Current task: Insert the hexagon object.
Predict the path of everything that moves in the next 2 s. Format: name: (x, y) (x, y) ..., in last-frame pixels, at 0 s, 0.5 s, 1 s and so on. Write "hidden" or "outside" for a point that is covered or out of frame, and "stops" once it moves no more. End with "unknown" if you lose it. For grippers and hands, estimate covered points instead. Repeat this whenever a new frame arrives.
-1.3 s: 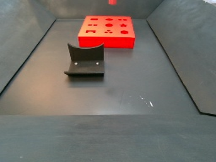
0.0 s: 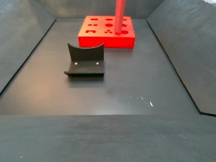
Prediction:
red hexagon peg: (119, 16) (124, 16) (126, 16) (127, 16) (129, 16)

